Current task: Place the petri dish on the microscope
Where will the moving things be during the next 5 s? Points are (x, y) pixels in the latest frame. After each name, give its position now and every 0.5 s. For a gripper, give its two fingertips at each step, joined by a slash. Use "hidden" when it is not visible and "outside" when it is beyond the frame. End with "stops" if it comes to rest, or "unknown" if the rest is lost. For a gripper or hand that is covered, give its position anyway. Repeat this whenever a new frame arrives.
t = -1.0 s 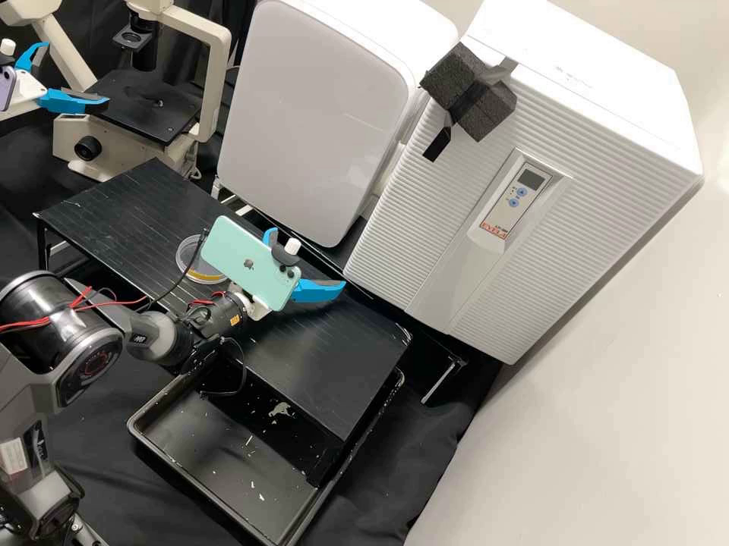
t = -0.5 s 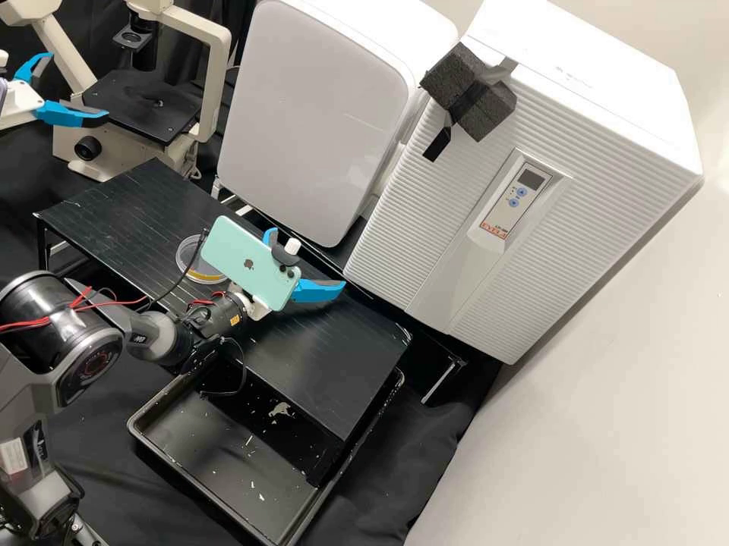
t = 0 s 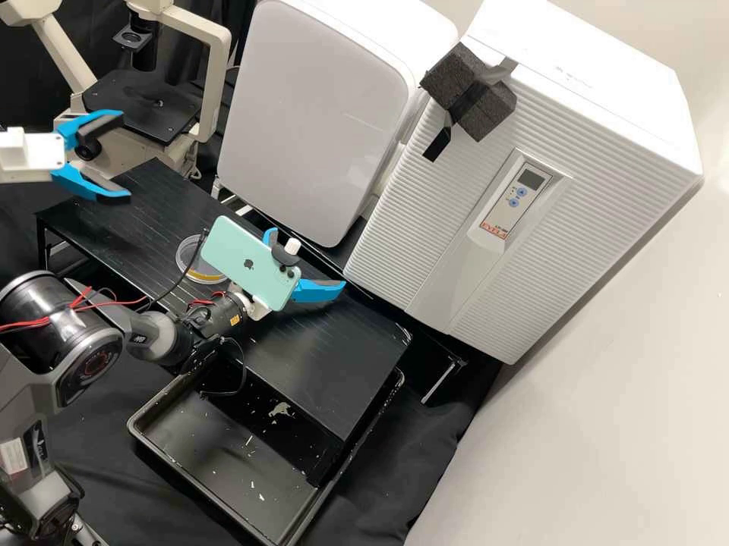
left gripper: (123, 113)/(131, 195) (178, 190)/(164, 273) (197, 204)/(189, 277) (204, 215)/(201, 283) (210, 222)/(205, 290) (214, 225)/(211, 292) (217, 226)/(213, 293) (219, 226)/(214, 294) (219, 226)/(214, 294) (218, 230)/(214, 292) (216, 236)/(214, 290)

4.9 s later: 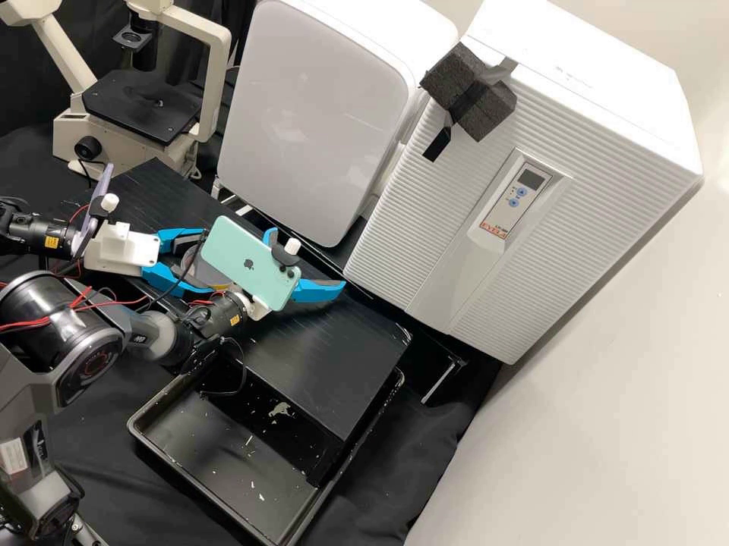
clear petri dish: (208, 262) (208, 262) (180, 211) (152, 161) (121, 109) (128, 91) (138, 95) (140, 90) stops
left gripper: (216, 235)/(214, 290) (215, 237)/(214, 290) (182, 186)/(189, 235) (149, 136)/(165, 179) (111, 87)/(143, 122) (114, 69)/(153, 103) (124, 73)/(162, 108) (124, 68)/(164, 103) (124, 68)/(168, 103) (124, 68)/(172, 106) (92, 72)/(147, 113)

